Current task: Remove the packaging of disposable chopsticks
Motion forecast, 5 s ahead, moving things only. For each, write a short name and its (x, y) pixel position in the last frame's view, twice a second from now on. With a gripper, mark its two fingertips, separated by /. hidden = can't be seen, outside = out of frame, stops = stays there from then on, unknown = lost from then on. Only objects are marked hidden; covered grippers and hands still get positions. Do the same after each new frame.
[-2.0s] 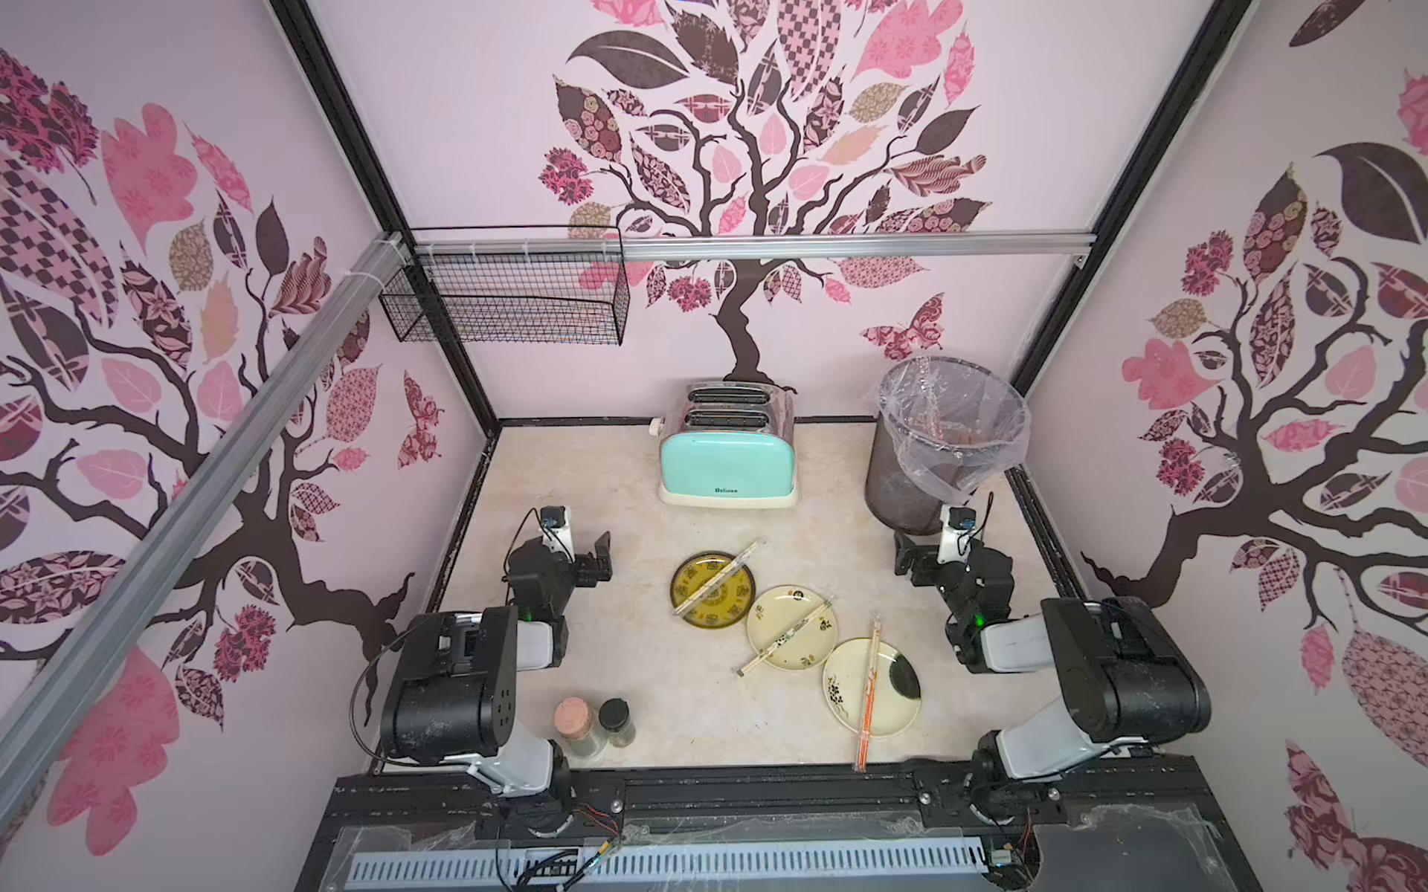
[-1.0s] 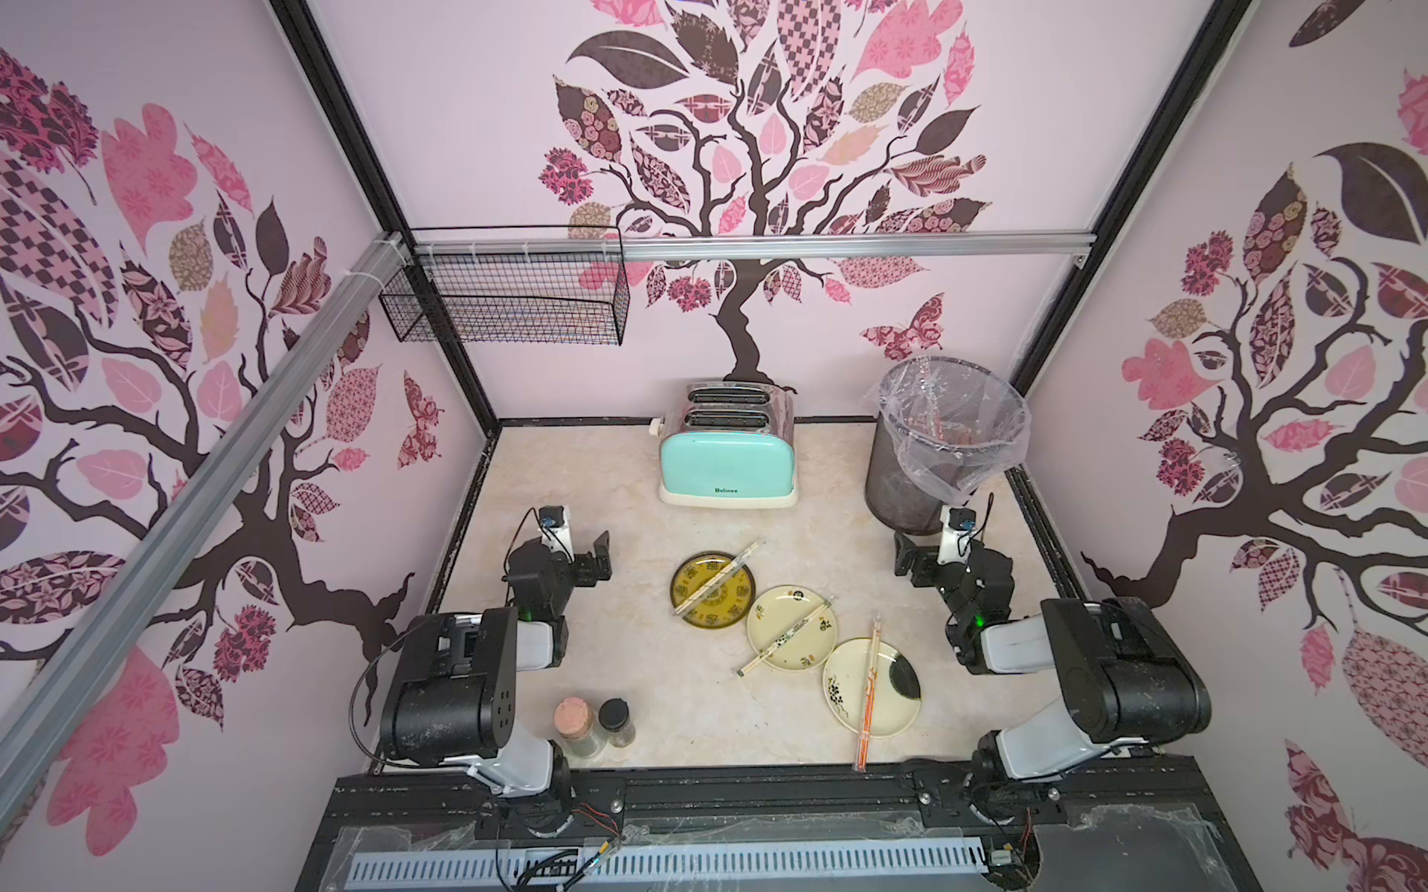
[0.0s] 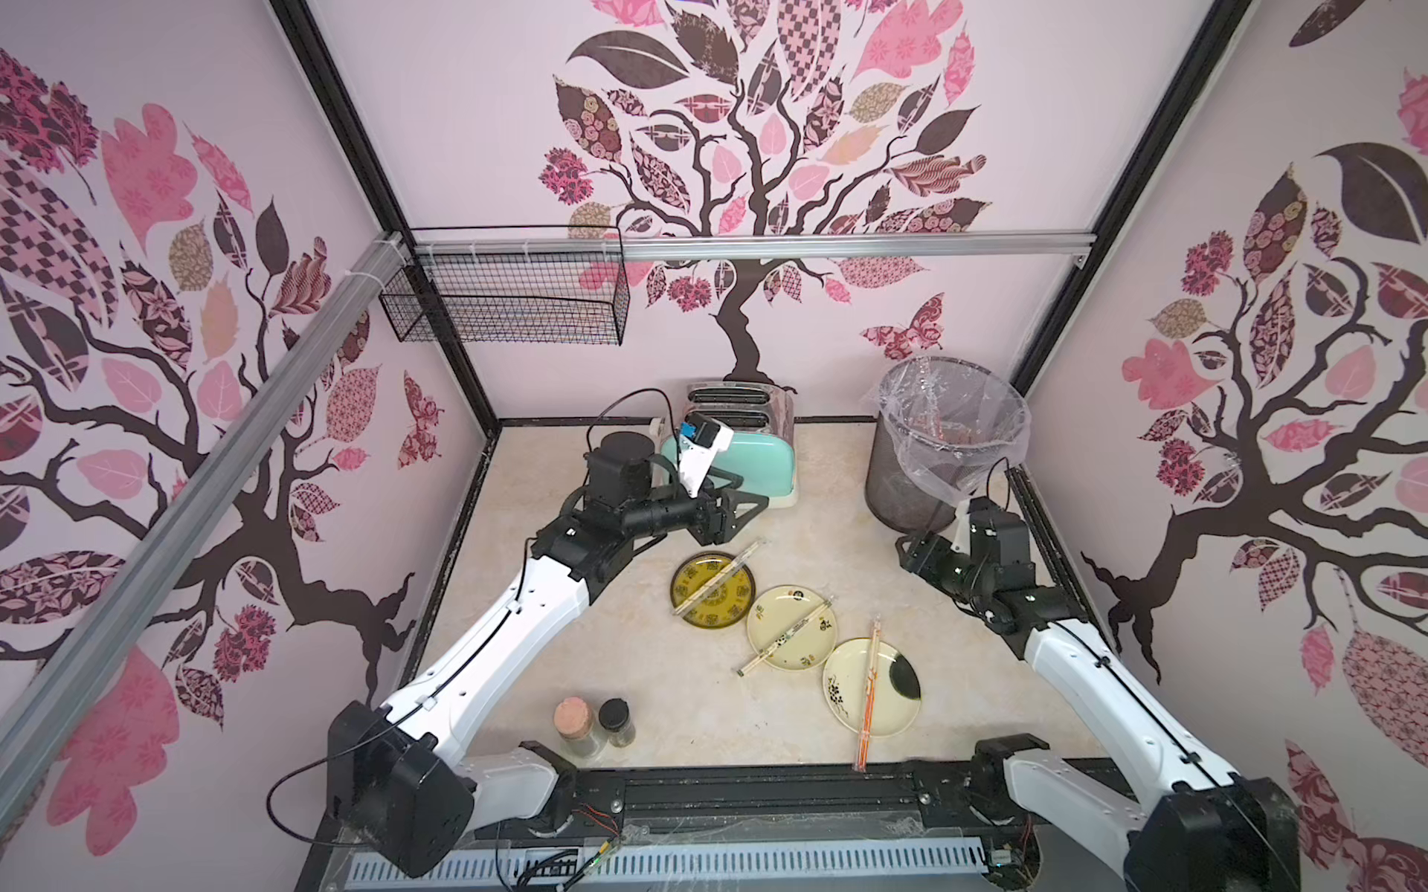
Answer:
wooden disposable chopsticks: (868, 696) (868, 696) (868, 696) (869, 694) (858, 648) (826, 552) (801, 536) (793, 533) (787, 524) (779, 507) (779, 502)
clear and orange chopstick wrapper: (868, 696) (868, 696) (868, 696) (869, 694) (858, 648) (826, 552) (801, 536) (793, 533) (787, 524) (779, 507) (779, 502)
robot's left gripper: (744, 481)/(767, 502) (767, 533)/(779, 556) (765, 534)/(778, 557) (764, 536)/(778, 559) (763, 535)/(776, 556) (757, 510)/(770, 525) (778, 484)/(786, 496) (799, 487)/(804, 494) (802, 480)/(802, 481) (770, 443)/(771, 443) (780, 444)/(780, 444)
robot's right gripper: (898, 542)/(928, 561) (874, 615)/(898, 627) (868, 655)/(887, 662) (869, 665)/(878, 668) (863, 611)/(866, 612) (821, 527)/(823, 526) (793, 512)/(794, 511) (786, 516)/(786, 513) (784, 518)/(786, 509) (782, 563)/(783, 550) (780, 556)/(778, 542)

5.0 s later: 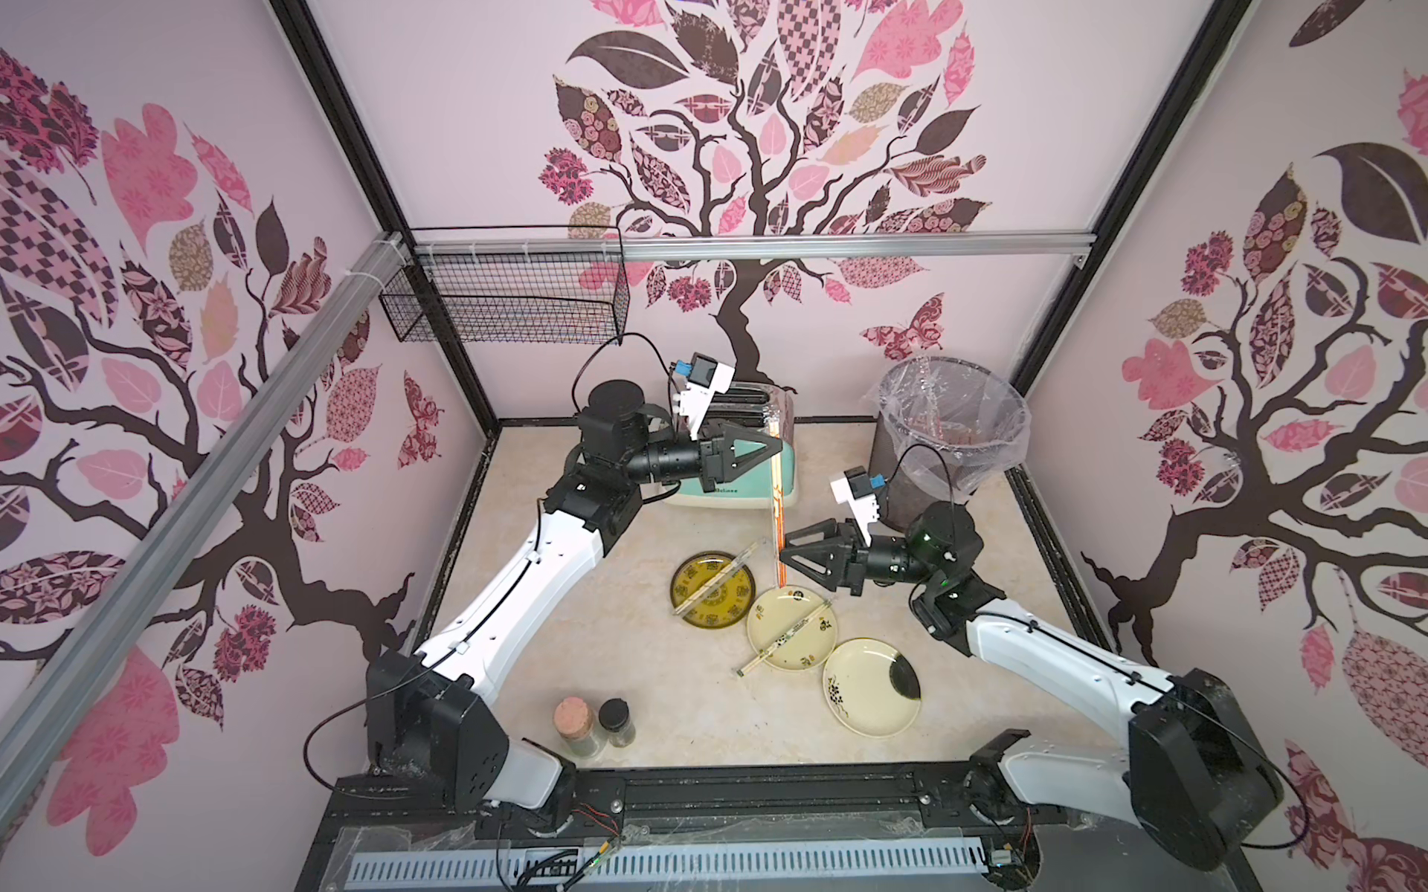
wooden disposable chopsticks: (779, 502) (783, 502) (787, 500) (786, 493) (787, 487) (786, 483) (784, 479) (781, 466) (768, 477) (758, 487) (755, 479)
clear and orange chopstick wrapper: (779, 502) (783, 503) (787, 503) (786, 495) (787, 491) (786, 487) (784, 483) (781, 471) (768, 482) (758, 491) (755, 483)
robot's left gripper: (780, 444)/(780, 444) (789, 444)/(790, 445) (795, 453)/(797, 455) (795, 486)/(798, 490) (777, 442)/(787, 457) (790, 432)/(795, 438) (791, 447)/(792, 449) (797, 478)/(800, 482) (752, 458)/(760, 466) (746, 454)/(754, 463) (756, 464)/(759, 467)
robot's right gripper: (780, 556)/(778, 542) (777, 549)/(776, 546) (776, 552)/(776, 550) (775, 534)/(775, 532) (775, 533)/(775, 531) (775, 534)/(775, 532) (773, 537)/(773, 535) (770, 499)/(770, 497) (763, 515)/(763, 513) (752, 533)/(753, 531) (747, 528)/(747, 526)

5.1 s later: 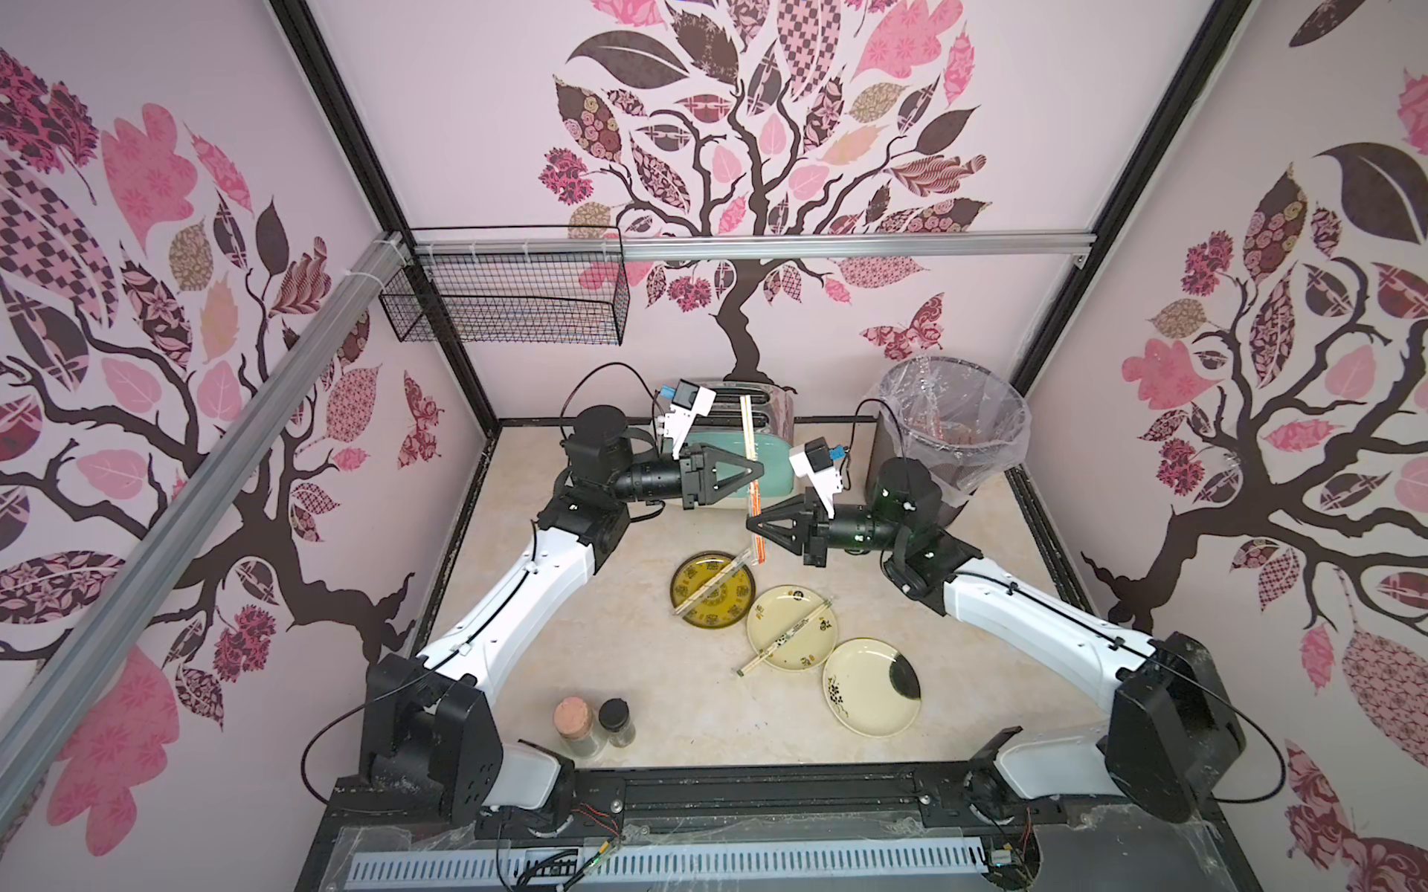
wooden disposable chopsticks: (754, 477) (755, 466) (758, 466) (757, 461) (755, 448) (756, 459) (757, 457) (754, 444) (753, 464) (752, 479) (752, 479)
clear and orange chopstick wrapper: (754, 482) (755, 471) (758, 470) (757, 466) (755, 455) (756, 466) (757, 464) (754, 453) (753, 471) (752, 486) (752, 486)
robot's left gripper: (761, 468)/(764, 471) (770, 477)/(774, 483) (760, 423)/(767, 432) (771, 452)/(774, 455) (771, 469)/(774, 474) (746, 394)/(762, 411) (770, 427)/(773, 431) (770, 464)/(774, 469) (741, 430)/(755, 444) (746, 421)/(753, 427) (752, 425)/(758, 430)
robot's right gripper: (746, 524)/(747, 522) (745, 506)/(745, 504) (752, 517)/(752, 514) (747, 509)/(747, 507) (743, 496)/(744, 494) (747, 508)/(747, 505) (747, 504)/(748, 502) (744, 492)/(744, 490) (745, 516)/(745, 514) (746, 528)/(746, 526) (745, 529)/(745, 527)

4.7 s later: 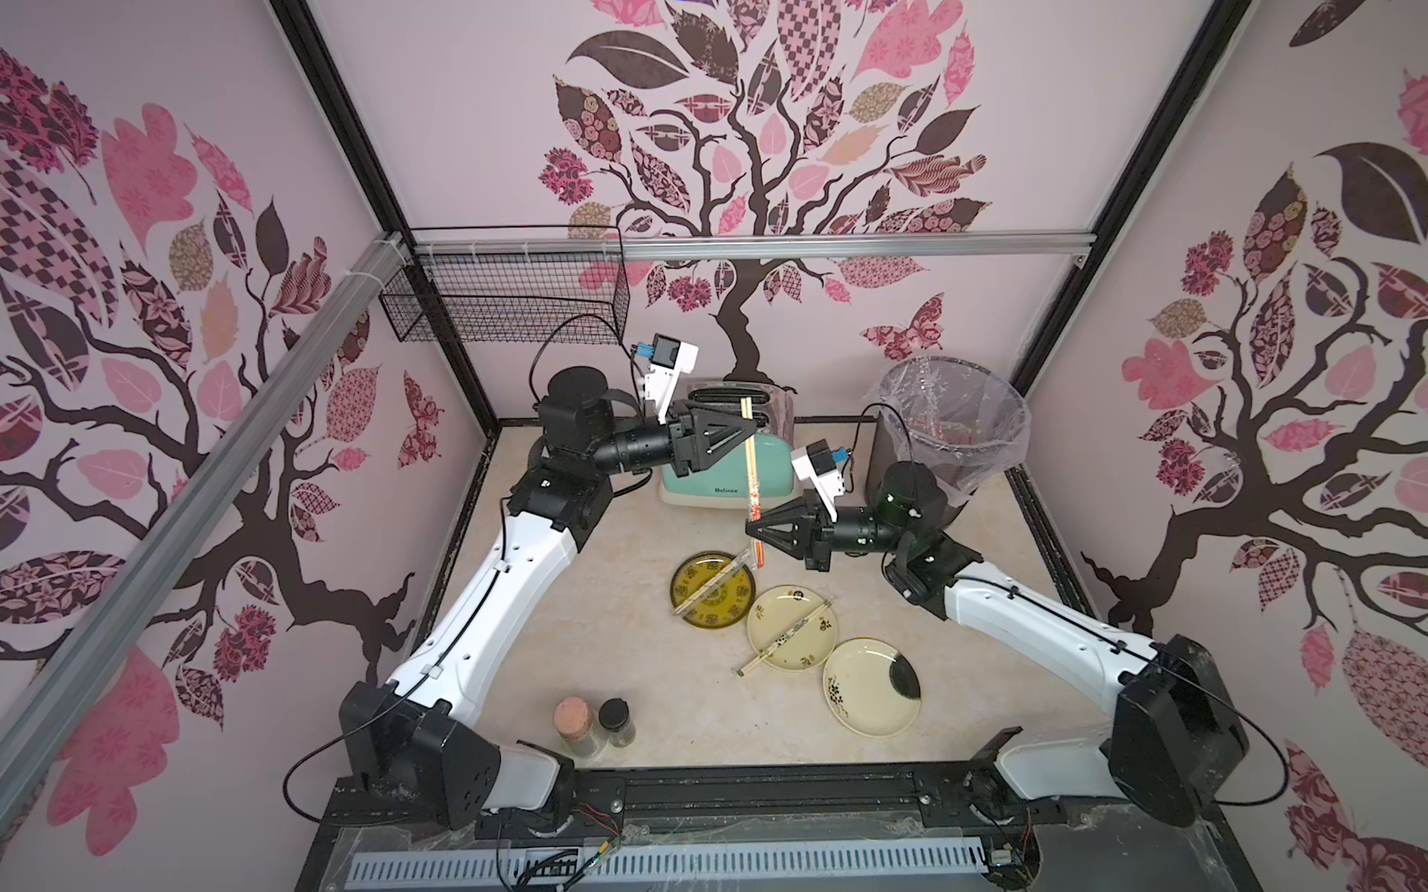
wooden disposable chopsticks: (752, 479) (752, 479) (743, 479) (736, 471) stops
clear and orange chopstick wrapper: (752, 486) (752, 486) (745, 495) (740, 490) (736, 486) (736, 486) (739, 494) (744, 516) (745, 523) (751, 535) (755, 545)
robot's left gripper: (747, 419)/(755, 426) (759, 430)/(764, 435) (750, 433)/(751, 433) (732, 414)/(733, 415) stops
robot's right gripper: (746, 529)/(746, 527) (745, 529)/(745, 527) (746, 542)/(747, 532) (760, 581)/(761, 578) (769, 585)/(769, 585) (761, 571)/(766, 557) (756, 568)/(756, 567) (767, 599)/(772, 587) (751, 557)/(755, 548) (764, 593)/(771, 580) (746, 553)/(752, 541)

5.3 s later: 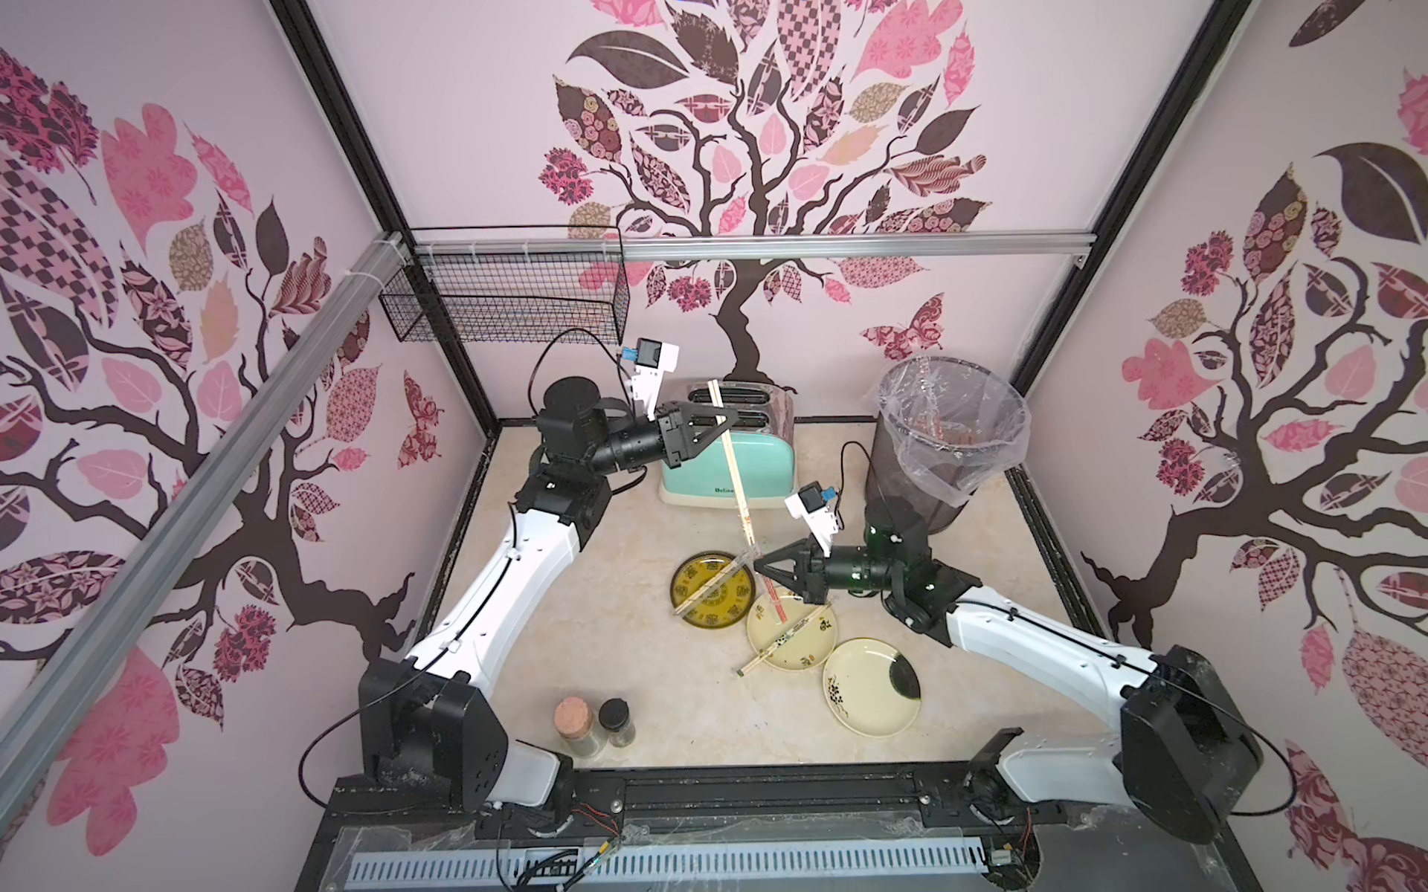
wooden disposable chopsticks: (732, 464) (732, 474) (734, 499) (741, 513) stops
clear and orange chopstick wrapper: (756, 551) (808, 539) (876, 387) (933, 340) (925, 399) (925, 423) (927, 427) stops
robot's left gripper: (735, 415)/(736, 415) (734, 427)/(734, 427) (739, 454)/(740, 454) stops
robot's right gripper: (754, 567)/(754, 566) (804, 540)/(805, 540) (895, 369)/(895, 369) (941, 351)/(942, 351) (938, 404)/(939, 404) (931, 418)/(932, 418) (924, 437)/(924, 437) (923, 429)/(929, 429) (925, 380)/(952, 378) (935, 365)/(968, 366) (940, 340)/(982, 341)

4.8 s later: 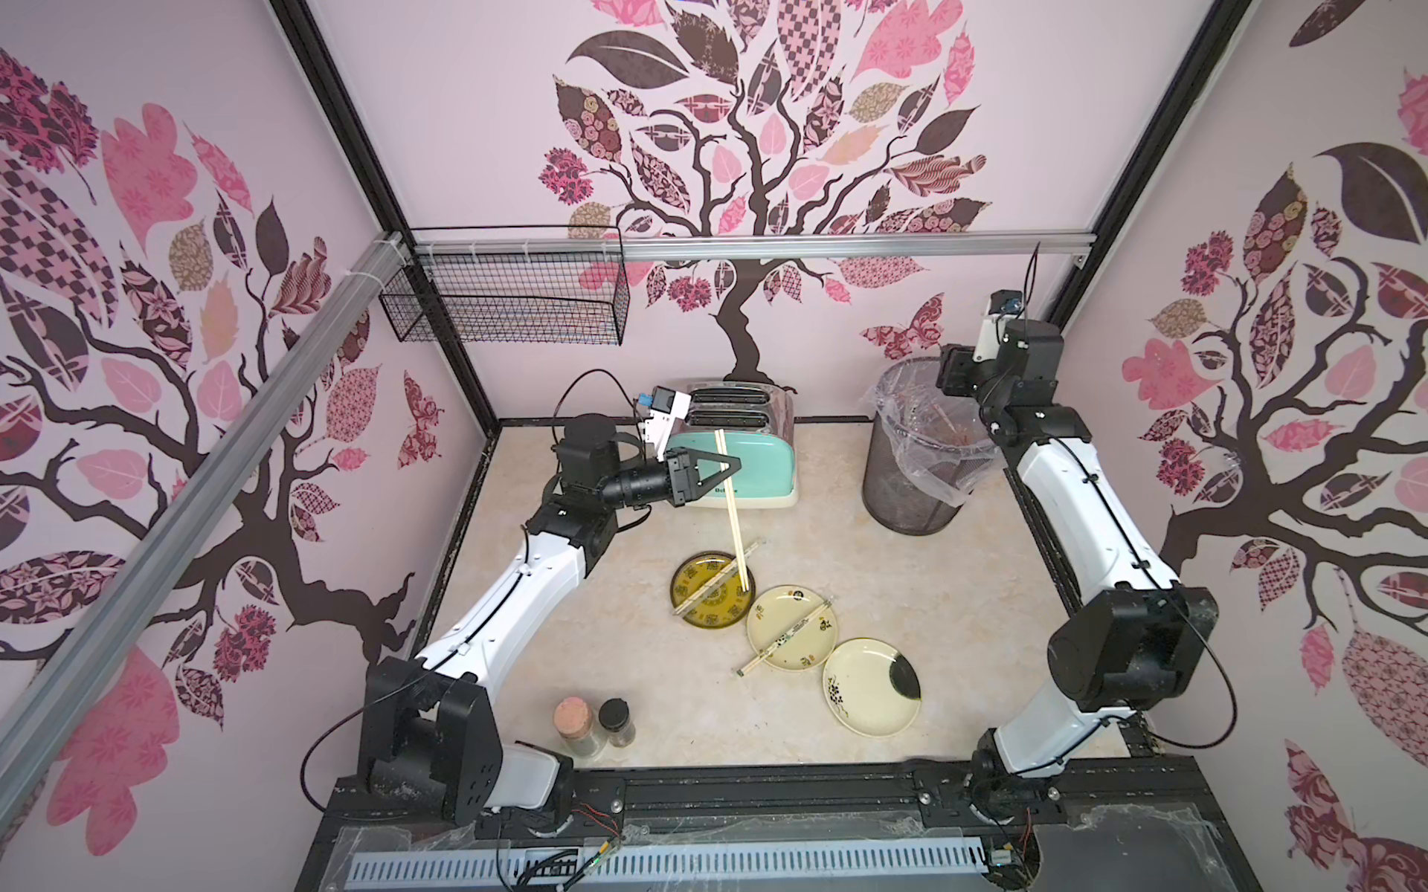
wooden disposable chopsticks: (732, 511) (732, 511) (732, 511) (733, 515) (735, 519) (739, 522) (742, 524) (755, 529) (824, 608) (866, 665) (874, 683)
robot's right gripper: (941, 349)/(980, 351) (886, 376)/(933, 370) (786, 516)/(818, 498) (743, 560)/(764, 543) (741, 537)/(763, 522) (733, 531)/(748, 516) (726, 520)/(730, 516) (735, 521)/(737, 520) (813, 595)/(815, 595) (861, 670)/(865, 670) (864, 674)/(867, 675)

